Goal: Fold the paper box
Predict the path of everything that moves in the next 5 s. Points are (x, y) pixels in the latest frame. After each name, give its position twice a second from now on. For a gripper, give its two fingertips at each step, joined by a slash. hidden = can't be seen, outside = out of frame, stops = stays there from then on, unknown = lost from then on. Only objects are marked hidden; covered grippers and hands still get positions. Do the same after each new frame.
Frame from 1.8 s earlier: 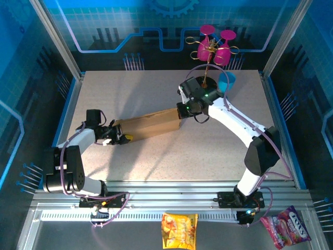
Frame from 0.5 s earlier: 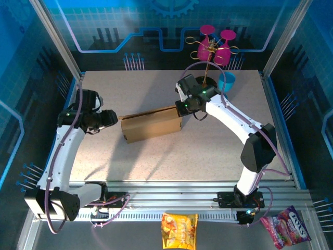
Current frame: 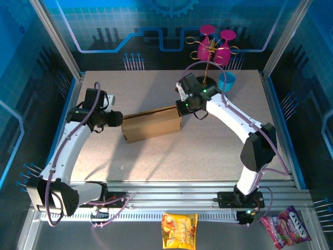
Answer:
robot's left gripper: (111, 119)/(120, 119) (117, 119)/(119, 119) (120, 120)/(120, 120) (120, 120)/(120, 120) (122, 122)/(122, 122) (125, 122)/(125, 122) stops

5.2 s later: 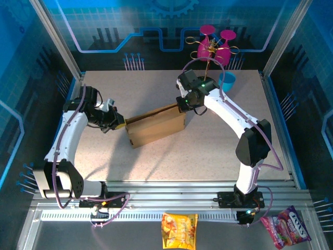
robot's left gripper: (126, 124)/(126, 124) (125, 125)/(125, 125) (125, 127)/(125, 127) (125, 126)/(125, 126) (124, 126)/(124, 126) (122, 127)/(123, 127) (122, 130)/(122, 130) (120, 132)/(120, 131) (120, 136)/(127, 131) (119, 132)/(125, 128) (119, 127)/(123, 126)

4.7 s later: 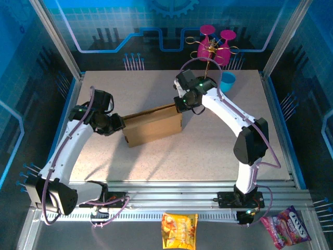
robot's left gripper: (117, 130)/(122, 127) (120, 127)/(123, 126) (120, 122)/(123, 122) (120, 121)/(120, 121) (120, 122)/(120, 122) (120, 123)/(120, 123) (117, 127)/(123, 126) (113, 125)/(121, 114) (123, 127)/(122, 112) (124, 128)/(122, 118) (123, 128)/(123, 122)

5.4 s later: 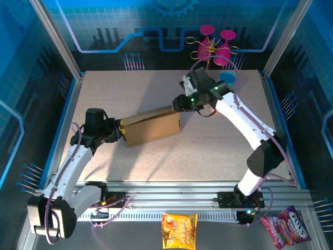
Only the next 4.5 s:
brown cardboard box: (150, 126) (150, 126) (152, 126) (154, 125) (155, 120) stops
robot's left gripper: (123, 128)/(123, 124) (123, 128)/(123, 124) (124, 130)/(124, 126) (134, 144)/(135, 136) (135, 161)/(138, 150) (114, 137)/(122, 119) (86, 144)/(103, 133) (98, 132)/(115, 126) (108, 120)/(125, 118) (99, 118)/(115, 115)
robot's right gripper: (175, 108)/(184, 108) (177, 105)/(184, 109) (179, 112)/(181, 113) (188, 120)/(190, 121) (198, 137)/(202, 138) (203, 116)/(220, 121) (230, 133)/(250, 134) (218, 122)/(237, 121) (216, 116)/(235, 115) (216, 116)/(235, 115)

